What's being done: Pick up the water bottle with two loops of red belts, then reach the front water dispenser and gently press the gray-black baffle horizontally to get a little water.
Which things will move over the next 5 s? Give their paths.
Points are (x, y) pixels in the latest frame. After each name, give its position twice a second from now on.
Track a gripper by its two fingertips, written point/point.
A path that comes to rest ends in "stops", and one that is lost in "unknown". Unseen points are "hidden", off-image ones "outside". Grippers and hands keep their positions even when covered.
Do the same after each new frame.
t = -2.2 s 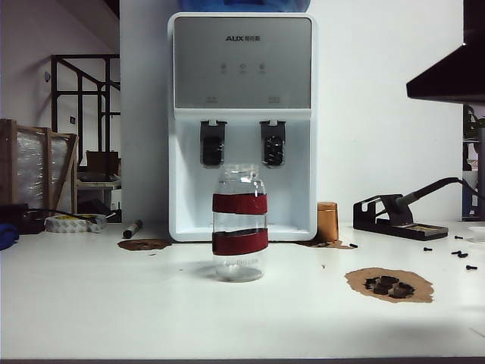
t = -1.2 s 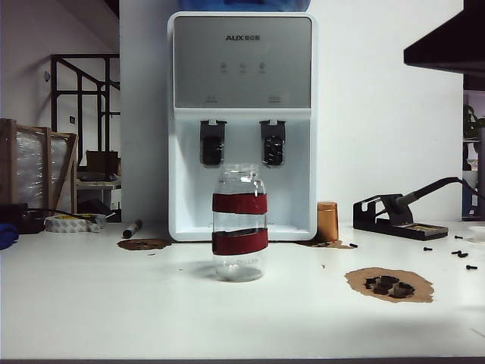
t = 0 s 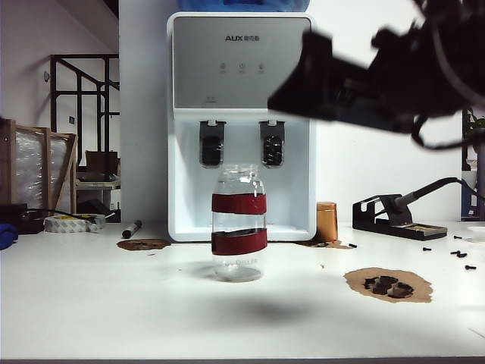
clear bottle with two red bands: (239, 223) (239, 223) (239, 223) (239, 223) (239, 223) (239, 223) (239, 223) (240, 223) (245, 222) (248, 222) (249, 216)
robot's left gripper: (0, 119)/(0, 119) (16, 61)/(16, 61) (1, 77)/(1, 77) (4, 65)/(4, 65) (10, 64)/(10, 64) (14, 67)/(14, 67) (26, 7)/(26, 7) outside outside outside outside
robot's right gripper: (271, 105)/(326, 116) (258, 171)/(313, 172) (228, 226)/(281, 222) (233, 221)/(287, 216) (219, 226)/(273, 221) (214, 222)/(267, 217) (210, 222)/(262, 218) (201, 237)/(252, 231) (208, 240)/(258, 232) (216, 239)/(252, 233) (216, 237)/(251, 231)

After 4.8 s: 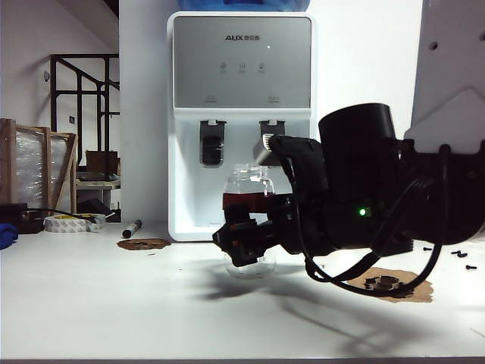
clear bottle with two red bands: (249, 221) (249, 209) (278, 170) (277, 162) (274, 166) (278, 161) (271, 171) (271, 169) (273, 170) (275, 167) (249, 161)
robot's right gripper: (216, 238)/(252, 233) (215, 224)/(251, 219) (256, 184)/(294, 181) (245, 169)/(281, 165) (259, 181)/(293, 179) (258, 174)/(290, 172) (252, 185)/(282, 182) (253, 183)/(284, 180) (255, 184)/(286, 181) (262, 181)/(293, 177) (224, 175)/(256, 174)

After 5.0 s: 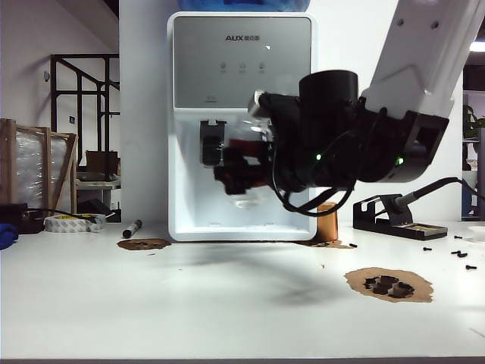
clear bottle with two red bands: (248, 161) (212, 150) (186, 166) (189, 188) (180, 210) (176, 220) (174, 221) (163, 224) stops
robot's right gripper: (220, 174)/(252, 173) (178, 157)/(206, 164) (146, 181)/(178, 181) (156, 207)/(192, 202) (140, 236)/(178, 232) (138, 238)/(176, 235) (124, 240)/(172, 236) (118, 252)/(172, 248) (150, 226)/(198, 219) (236, 175)/(237, 175) (294, 37)/(294, 37)

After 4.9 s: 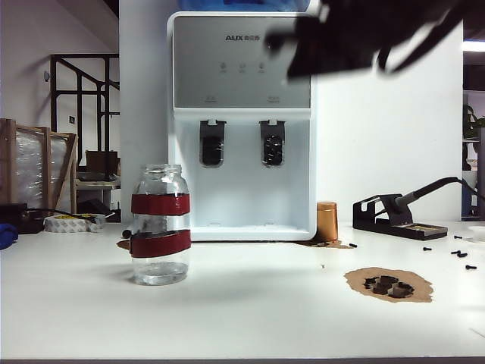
robot's right gripper: (290, 74)/(290, 74) outside (461, 39)/(462, 39) (481, 10)/(481, 10) outside (469, 8)/(469, 8) outside stops

